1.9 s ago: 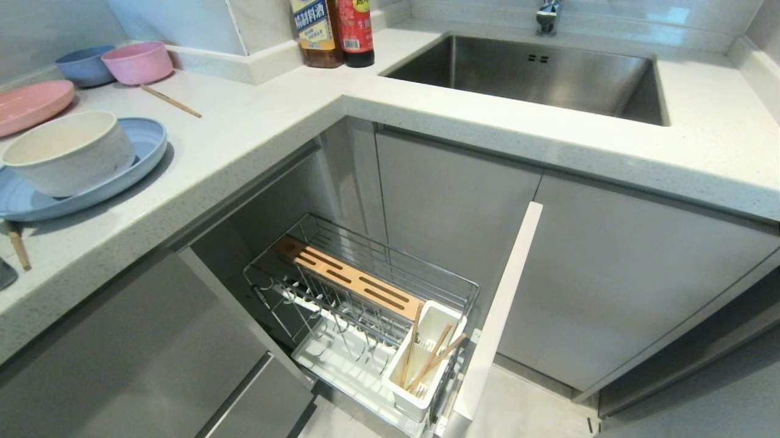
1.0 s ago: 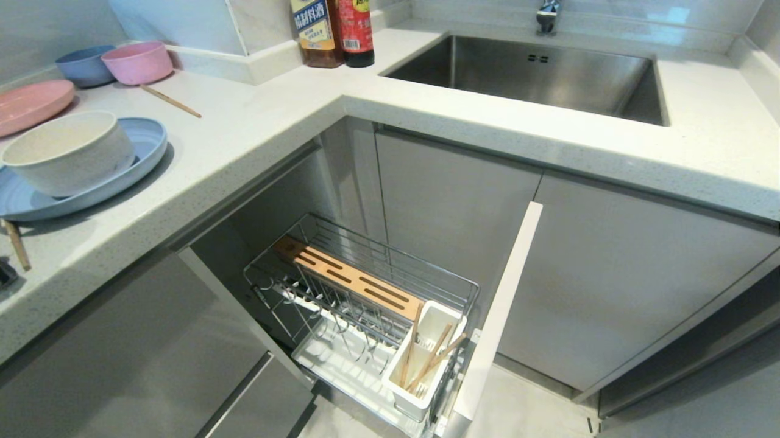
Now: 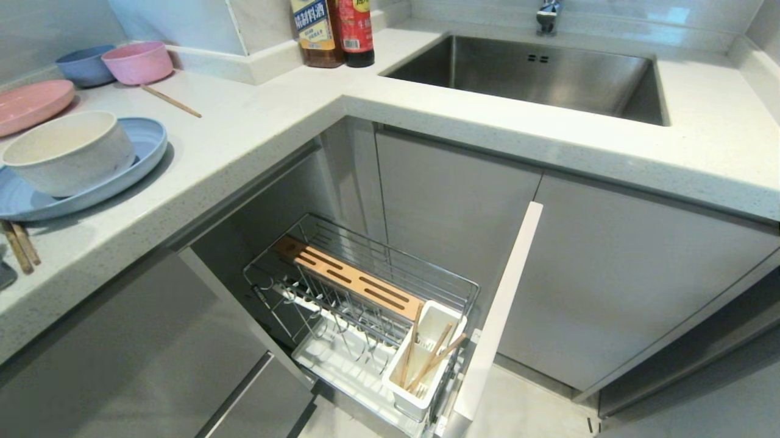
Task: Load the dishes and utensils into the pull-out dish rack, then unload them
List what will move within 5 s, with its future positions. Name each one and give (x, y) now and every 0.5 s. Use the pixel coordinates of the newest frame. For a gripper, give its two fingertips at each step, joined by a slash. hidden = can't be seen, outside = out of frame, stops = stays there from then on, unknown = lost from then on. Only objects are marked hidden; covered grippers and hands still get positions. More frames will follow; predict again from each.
pull-out dish rack drawer: (385, 324) (385, 324) (385, 324) (385, 324) (385, 324) (383, 323) (356, 310) (323, 292) (299, 277) (276, 262) (265, 254)
robot's left gripper: outside outside outside (283, 70)/(283, 68) (473, 318)/(475, 318) (512, 367)/(514, 367) (479, 339)/(480, 339) (420, 282)/(421, 282) (356, 239)/(357, 239) (286, 215)/(287, 215) (285, 214)/(286, 214)

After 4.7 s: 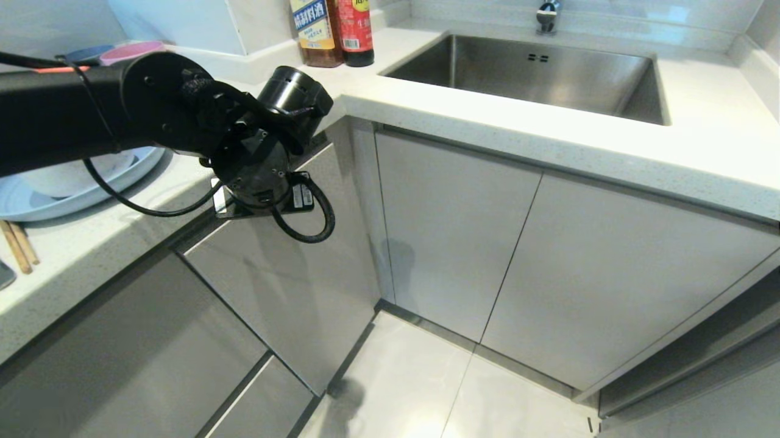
pull-out dish rack drawer: (268, 257) (264, 253) (260, 249) (260, 249) (260, 249) (260, 249) (260, 249) (265, 254) (270, 260) (279, 273) (291, 293)
wooden chopstick: (13, 227) (13, 227) (13, 227) (14, 227) (16, 226) (17, 225) (17, 225) (34, 226) (51, 226) (80, 230) (119, 237)
robot's left gripper: (274, 210)/(275, 210) (293, 217)/(294, 217) (294, 188)/(295, 188) (94, 78)/(95, 77) outside outside outside outside stops

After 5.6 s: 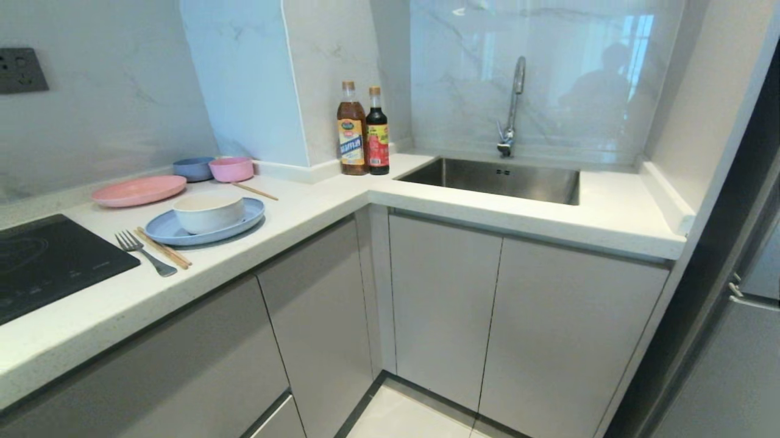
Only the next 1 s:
pull-out dish rack drawer: (305, 316) (312, 331) (312, 331)
wooden chopstick: (165, 246) (180, 253) (180, 253)

